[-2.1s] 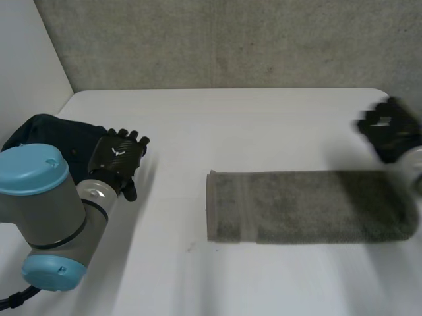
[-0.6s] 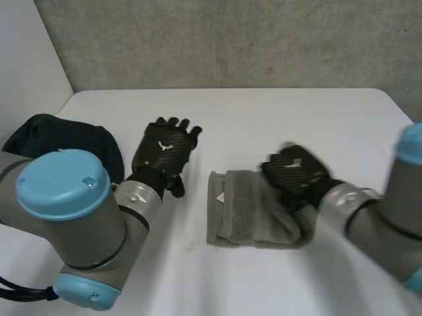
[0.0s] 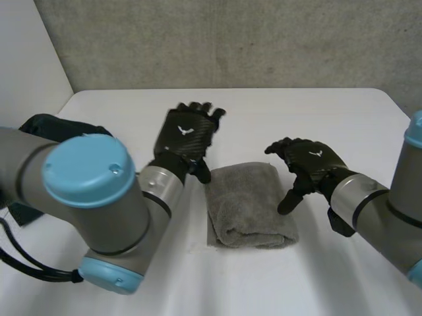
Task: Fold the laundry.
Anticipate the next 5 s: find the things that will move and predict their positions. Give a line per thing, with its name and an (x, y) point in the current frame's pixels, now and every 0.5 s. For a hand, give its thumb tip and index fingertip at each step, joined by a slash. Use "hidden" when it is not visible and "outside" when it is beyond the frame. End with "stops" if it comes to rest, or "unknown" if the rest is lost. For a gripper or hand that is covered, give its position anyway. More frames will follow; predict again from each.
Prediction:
gray towel: (249, 207) (249, 212) (249, 209) (249, 208) (249, 208) (267, 195) (297, 173) (328, 151) (394, 148) (400, 151) (400, 151)
left robot hand: (206, 181)/(223, 111) (218, 245)/(231, 186) (173, 164)/(184, 88) (150, 157)/(158, 79) (133, 169)/(137, 94) (127, 176)/(130, 102) (128, 179)/(131, 106) (130, 183)/(133, 110) (133, 188)/(136, 118) (134, 188)/(137, 118) (123, 180)/(127, 113)
right robot hand: (281, 211)/(266, 151) (272, 244)/(255, 192) (328, 168)/(321, 100) (325, 187)/(318, 123) (309, 230)/(299, 175) (316, 227)/(308, 180) (340, 193)/(336, 154) (364, 159)/(364, 127) outside outside outside

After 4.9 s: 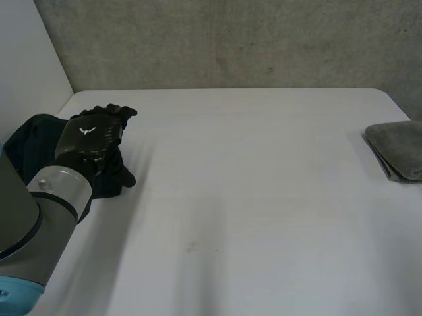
dark green shorts: (61, 163) (61, 163) (61, 163) (69, 159) (232, 211) (228, 211) (228, 211) (226, 207) (223, 191) (220, 174) (272, 169)
left robot hand: (133, 184)/(136, 112) (85, 164)/(89, 115) (50, 146)/(58, 118) (69, 128)/(77, 103) (221, 176)/(237, 148) (147, 209)/(164, 144) (147, 251)/(161, 191) (143, 250)/(150, 185) (115, 216)/(116, 150) (86, 182)/(83, 114) (112, 195)/(116, 136)
right robot hand: outside (250, 240)/(219, 176) (255, 245)/(223, 182) (256, 248)/(224, 186) (303, 206)/(288, 146) (306, 226)/(277, 165) (294, 293)/(260, 219) (280, 271)/(258, 237) (273, 191)/(254, 159) (265, 110)/(250, 81) (343, 128)/(334, 98)

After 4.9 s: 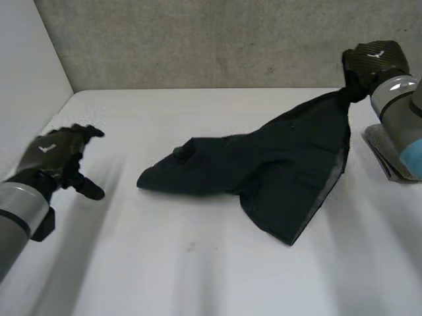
dark green shorts: (274, 168) (268, 172) (259, 166) (248, 151) (236, 136) (231, 139) (231, 159) (230, 173) (228, 171) (229, 170) (244, 157)
left robot hand: (102, 196)/(103, 134) (139, 192)/(148, 140) outside outside outside outside outside (157, 212)/(168, 158) (165, 251)/(179, 201) (171, 238)/(183, 199) (161, 174)/(172, 140)
right robot hand: (351, 99)/(345, 76) (321, 204)/(304, 154) outside outside outside outside outside (333, 195)/(306, 151) (323, 196)/(297, 164) (322, 189)/(300, 162) (341, 154)/(326, 131)

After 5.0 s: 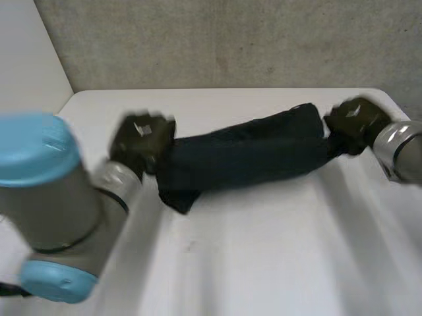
dark green shorts: (245, 155) (307, 188) (302, 203) (296, 183) (261, 162) (231, 100) (214, 140) (224, 191) (238, 210) (247, 180) (247, 171)
left robot hand: (160, 169)/(171, 135) (120, 91)/(131, 39) (189, 183)/(204, 134) (194, 170)/(210, 138) (153, 101)/(164, 79) (132, 32)/(142, 20) (134, 149)/(144, 123) (133, 262)/(153, 226) (147, 249)/(163, 218) (181, 147)/(188, 127) (185, 137)/(191, 101)
right robot hand: (343, 151)/(328, 128) (373, 79)/(353, 63) (334, 118)/(313, 97) (351, 96)/(323, 72) (342, 101)/(317, 79) (330, 31)/(316, 20) (308, 145)/(289, 120) (325, 241)/(300, 212) (337, 255)/(312, 228) (313, 159)/(301, 136) (310, 144)/(299, 112)

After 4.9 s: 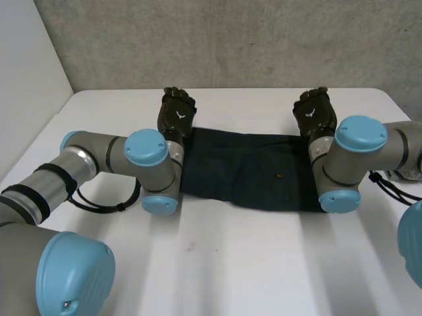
dark green shorts: (247, 171) (245, 171) (243, 169) (274, 178) (254, 168) (251, 188) stops
left robot hand: (189, 135)/(194, 105) (169, 146)/(179, 86) (161, 186)/(174, 124) (155, 203)/(169, 140) (154, 178)/(167, 113) (198, 147)/(208, 82) (208, 174)/(216, 116) (218, 201)/(223, 151) (194, 193)/(196, 137) (160, 176)/(160, 110) (127, 159)/(125, 83)
right robot hand: (305, 137)/(295, 107) (331, 170)/(313, 132) (322, 195)/(312, 164) (364, 191)/(356, 165) (221, 197)/(206, 174) (270, 157)/(256, 103) (275, 176)/(261, 127) (279, 195)/(266, 151) (285, 204)/(274, 158) (293, 211)/(282, 161) (300, 218)/(291, 163)

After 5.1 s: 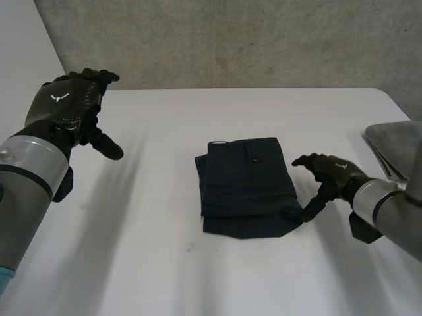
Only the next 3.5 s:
dark green shorts: (248, 189) (248, 189) (277, 170) (327, 137) (376, 105) (403, 132) stops
left robot hand: (120, 155)/(118, 78) (122, 163)/(121, 88) (123, 166)/(122, 92) (123, 166)/(121, 92) (122, 165)/(120, 92) (126, 172)/(125, 99) (127, 174)/(127, 102) (127, 175)/(127, 103)
right robot hand: (301, 219)/(293, 164) (294, 212)/(281, 172) (319, 179)/(305, 146) (364, 127)/(351, 96) (409, 76)/(397, 46) outside outside outside

